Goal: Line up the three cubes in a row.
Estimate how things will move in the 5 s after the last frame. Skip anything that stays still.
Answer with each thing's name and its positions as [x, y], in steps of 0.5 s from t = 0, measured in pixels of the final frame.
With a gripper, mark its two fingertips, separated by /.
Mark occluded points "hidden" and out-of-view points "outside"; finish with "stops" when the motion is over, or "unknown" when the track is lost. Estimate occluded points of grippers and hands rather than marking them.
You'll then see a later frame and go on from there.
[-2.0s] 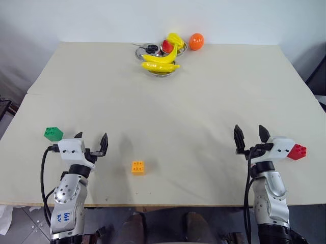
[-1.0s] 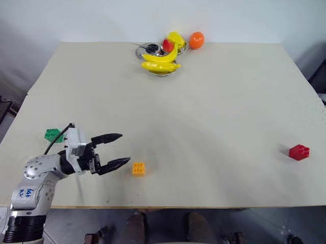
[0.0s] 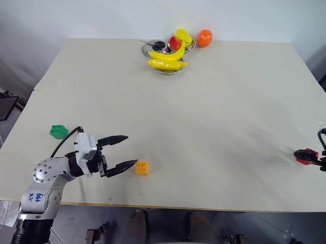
red toy cube: [307, 157] [276, 143] [238, 138] [219, 137] [216, 136] [218, 137] [217, 138] [220, 138] stops
green toy cube: [59, 132] [55, 134] [52, 135] [50, 137] [48, 137] [51, 136] [51, 136] [55, 134] [55, 134] [55, 134] [101, 133]
orange toy cube: [142, 168] [139, 168] [138, 168] [135, 168] [134, 168] [137, 168] [136, 168] [139, 167] stops
left gripper: [128, 137]/[138, 160] [126, 136]/[136, 159] [123, 135]/[133, 157] [124, 137]/[133, 159] [125, 135]/[134, 158] [123, 134]/[132, 157] [74, 148]/[91, 162] [5, 175]/[35, 173] [21, 137]/[47, 134] [42, 131]/[66, 127] [94, 128]/[109, 130]
right gripper: [305, 150]/[294, 154] [276, 136]/[268, 145] [239, 131]/[234, 144] [217, 130]/[218, 142] [213, 130]/[215, 142] [212, 118]/[216, 141] [233, 119]/[233, 145] [231, 125]/[228, 153] [226, 128]/[225, 156] [223, 129]/[222, 157] [238, 132]/[234, 159]

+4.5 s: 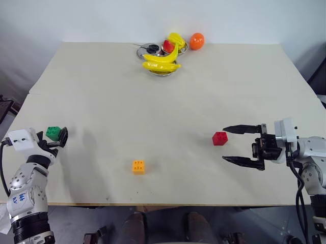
green toy cube: [55, 134] [101, 133] [146, 132] [182, 135] [190, 139] [190, 139] stops
orange toy cube: [139, 167] [139, 167] [139, 167] [141, 167] [141, 167] [141, 167] [140, 167] [138, 168] [139, 167] [139, 167] [148, 151]
left gripper: [42, 131]/[66, 127] [94, 128]/[109, 130] [147, 126]/[153, 133] [187, 128]/[187, 138] [195, 132]/[196, 144] [191, 125]/[192, 143] [156, 112]/[156, 134] [94, 141]/[98, 163] [88, 159]/[93, 183] [131, 157]/[134, 175] [149, 145]/[150, 158]
right gripper: [223, 129]/[222, 157] [238, 132]/[234, 159] [254, 134]/[247, 161] [265, 138]/[256, 166] [265, 144]/[256, 171] [267, 150]/[258, 177] [254, 148]/[249, 179] [226, 158]/[228, 192] [227, 157]/[229, 190] [235, 160]/[236, 191] [239, 162]/[239, 193]

